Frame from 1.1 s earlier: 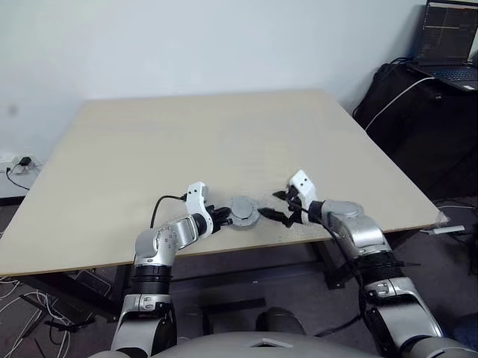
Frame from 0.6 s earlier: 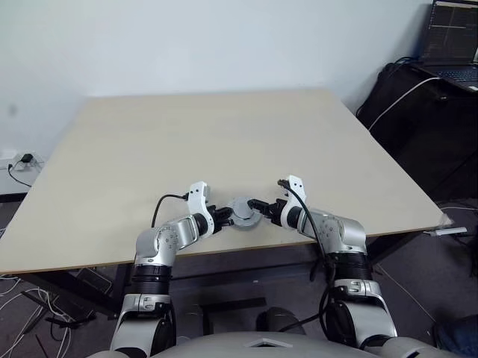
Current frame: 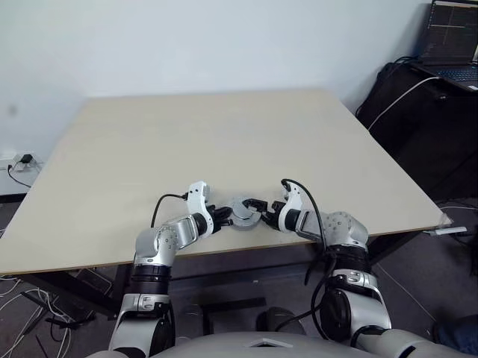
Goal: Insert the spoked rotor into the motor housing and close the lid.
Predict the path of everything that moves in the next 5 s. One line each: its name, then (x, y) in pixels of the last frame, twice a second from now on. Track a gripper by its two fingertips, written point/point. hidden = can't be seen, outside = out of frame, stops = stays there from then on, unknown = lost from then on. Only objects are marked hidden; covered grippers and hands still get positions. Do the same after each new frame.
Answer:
round gray motor housing with lid: (244, 213) (241, 214) (242, 213) (242, 214) (242, 206) (241, 198) (233, 188) (226, 198) (222, 208) (224, 212) (213, 200)
left gripper: (232, 210)/(233, 222) (229, 208)/(231, 222) (228, 209)/(230, 222) (228, 210)/(231, 225) (211, 206)/(214, 226) (204, 199)/(206, 220) (217, 188)/(215, 206) (221, 191)/(219, 211) (223, 193)/(220, 216) (223, 197)/(220, 220) (212, 187)/(209, 207)
right gripper: (242, 202)/(255, 214) (237, 207)/(250, 225) (236, 214)/(247, 226) (236, 214)/(247, 227) (238, 206)/(247, 221) (238, 196)/(245, 213) (231, 188)/(239, 206) (224, 199)/(235, 215) (221, 210)/(232, 225) (225, 209)/(239, 225) (246, 210)/(240, 223)

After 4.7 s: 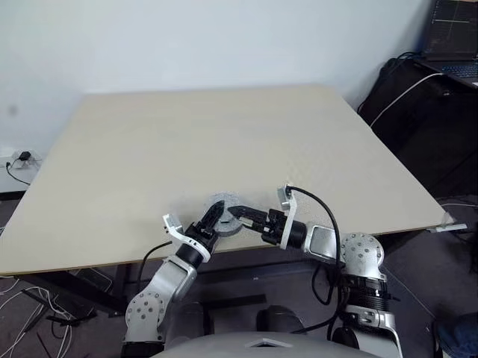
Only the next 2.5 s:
round gray motor housing with lid: (225, 214) (205, 191) (204, 184) (204, 181) (200, 187) (201, 190)
left gripper: (224, 200)/(220, 222) (205, 178)/(202, 197) (205, 172)/(204, 189) (205, 169)/(206, 186) (204, 174)/(201, 197) (185, 206)/(162, 216)
right gripper: (227, 209)/(242, 225) (259, 211)/(239, 222) (267, 204)/(244, 216) (273, 201)/(249, 211) (271, 202)/(248, 212) (283, 202)/(257, 206)

